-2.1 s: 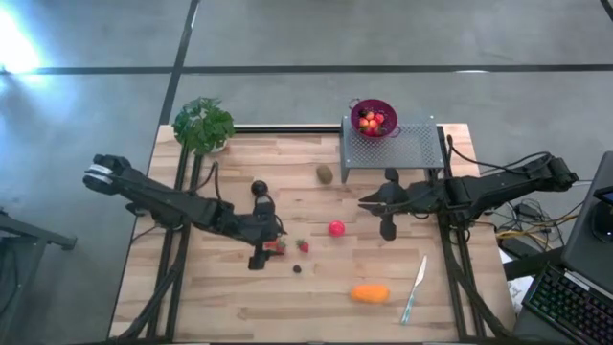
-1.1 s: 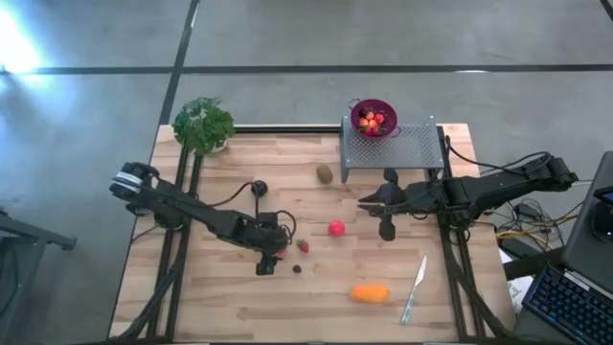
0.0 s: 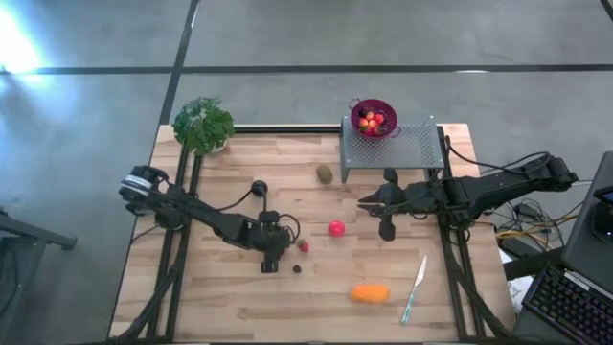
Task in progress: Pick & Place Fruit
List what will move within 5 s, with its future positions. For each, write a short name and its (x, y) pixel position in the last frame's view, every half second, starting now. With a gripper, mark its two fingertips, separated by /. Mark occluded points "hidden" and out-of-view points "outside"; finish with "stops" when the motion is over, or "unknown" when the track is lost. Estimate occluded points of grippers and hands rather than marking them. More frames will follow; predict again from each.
leafy strawberry: (280, 247) hidden (303, 224) (324, 211) (343, 213) (351, 216) (351, 216) (360, 201) (375, 147) hidden hidden
robot's left gripper: (285, 239)/(285, 251) (287, 240)/(287, 250) (306, 218)/(308, 229) (327, 205)/(330, 216) (346, 206)/(348, 218) (355, 208)/(357, 221) (355, 208)/(356, 221) (339, 197)/(343, 220) (320, 186)/(325, 208) stops
robot's right gripper: (358, 205)/(358, 202) (358, 206)/(358, 202) (354, 206)/(354, 199) (353, 211)/(352, 202) (347, 217)/(347, 208) (347, 214)/(347, 210) (347, 212)/(347, 212) (352, 205)/(352, 205) (371, 138)/(371, 138) (374, 112)/(374, 112) (370, 104)/(370, 104)

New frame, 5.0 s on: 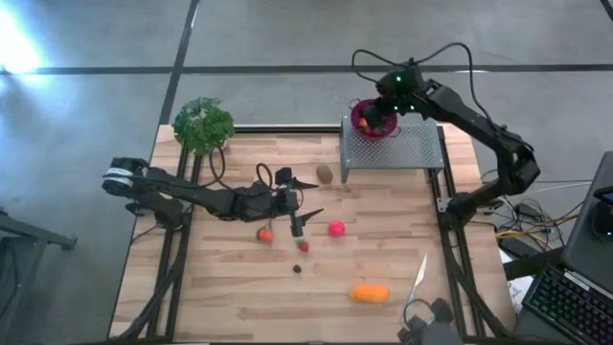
blackberry: (297, 269) (297, 269) (297, 269) (297, 269) (297, 269) (297, 269) (297, 269) (297, 269) (297, 269) (297, 269) (303, 258)
robot's left gripper: (319, 185)/(324, 208) (319, 186)/(324, 208) (319, 186)/(324, 208) (319, 186)/(324, 208) (318, 186)/(324, 208) (314, 206)/(314, 228) (302, 246)/(296, 267) (297, 259)/(292, 279) (300, 263)/(294, 282) (301, 264)/(296, 279) (300, 264)/(298, 272)
robot's right gripper: (370, 104)/(370, 104) (375, 105)/(375, 105) (375, 108)/(375, 108) (374, 110)/(377, 107) (375, 105)/(380, 99) (371, 160)/(373, 153) (362, 187)/(365, 179) (356, 194)/(357, 188) stops

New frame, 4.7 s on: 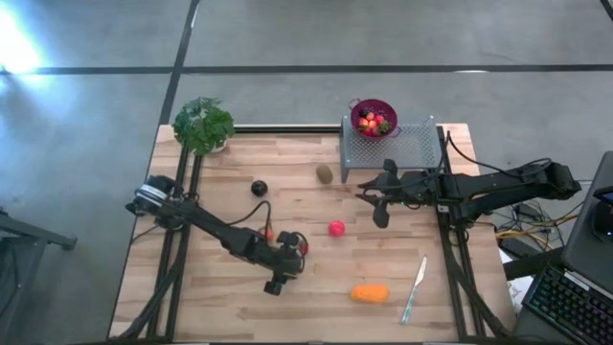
blackberry: (297, 269) (308, 251) (318, 233) (329, 218) (342, 217) (352, 211) (354, 212) (355, 212) (355, 212) (355, 212) (360, 212)
robot's left gripper: (300, 264)/(297, 277) (300, 264)/(299, 270) (310, 240)/(308, 246) (331, 213)/(330, 218) (345, 215)/(344, 219) (354, 206)/(353, 210) (355, 207)/(355, 211) (357, 205)/(356, 210) (358, 205)/(357, 213) (355, 196)/(353, 211) (350, 192)/(350, 208)
robot's right gripper: (356, 195)/(357, 187) (356, 194)/(357, 189) (355, 194)/(357, 188) (353, 209)/(352, 200) (355, 222)/(352, 210) (355, 220)/(352, 208) (355, 217)/(352, 208) (354, 214)/(353, 209) stops

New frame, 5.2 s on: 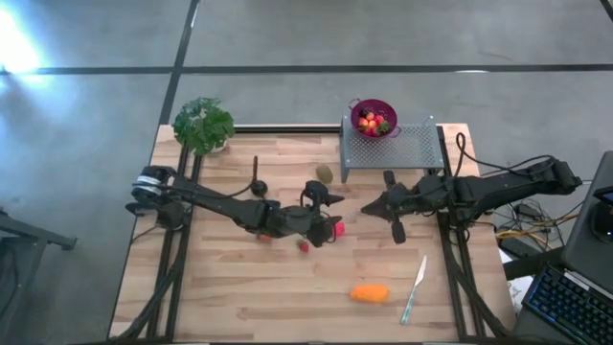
robot's left gripper: (344, 196)/(342, 214) (332, 198)/(333, 218) stops
robot's right gripper: (361, 211)/(361, 210) (396, 188)/(397, 188) (407, 199)/(407, 199) (423, 207)/(423, 207) (418, 204)/(426, 199) (418, 207)/(428, 201) (419, 206)/(429, 200) (419, 207)/(427, 201) (418, 207)/(423, 203) (414, 208)/(419, 204) (389, 200)/(392, 197)

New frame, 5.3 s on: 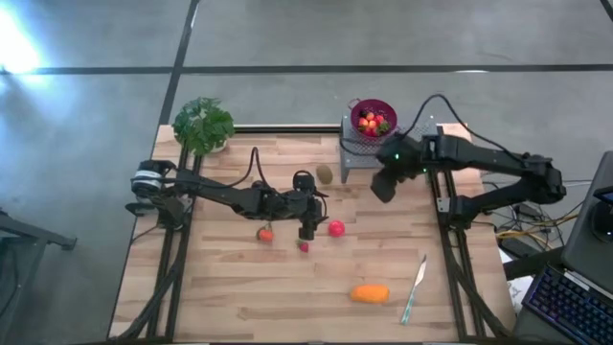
robot's left gripper: (328, 196)/(329, 215) (328, 196)/(329, 215) (328, 196)/(328, 215) (328, 196)/(329, 215) (328, 196)/(329, 215) (327, 196)/(327, 216) (323, 199)/(323, 218) (314, 219)/(309, 239) (303, 230)/(298, 249) (306, 238)/(300, 256) (308, 240)/(302, 257)
robot's right gripper: (373, 181)/(377, 176) (360, 135)/(365, 130) (367, 120)/(373, 116) (369, 119)/(376, 114) (372, 117)/(381, 109) (380, 131)/(387, 123) (384, 156)/(389, 148) (397, 170)/(399, 166) (403, 172)/(404, 170) stops

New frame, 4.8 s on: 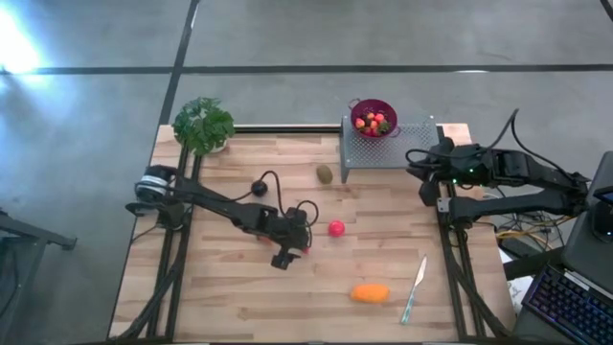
red strawberry: (303, 246) hidden hidden hidden hidden hidden hidden (361, 172) (363, 149) (368, 122) (370, 116)
robot's left gripper: (307, 238)/(301, 256) (310, 238)/(304, 255) (308, 241)/(304, 252) (307, 241)/(304, 251) (315, 241)/(312, 251) (337, 220)/(334, 230) (356, 189)/(354, 201) (365, 162)/(365, 175) (364, 142)/(365, 155) (367, 112)/(370, 123) (364, 106)/(367, 116)
robot's right gripper: (407, 171)/(408, 167) (405, 172)/(407, 168) (406, 171)/(407, 169) (405, 172)/(407, 168) (403, 173)/(405, 167) (383, 186)/(385, 182) (375, 196)/(375, 195) stops

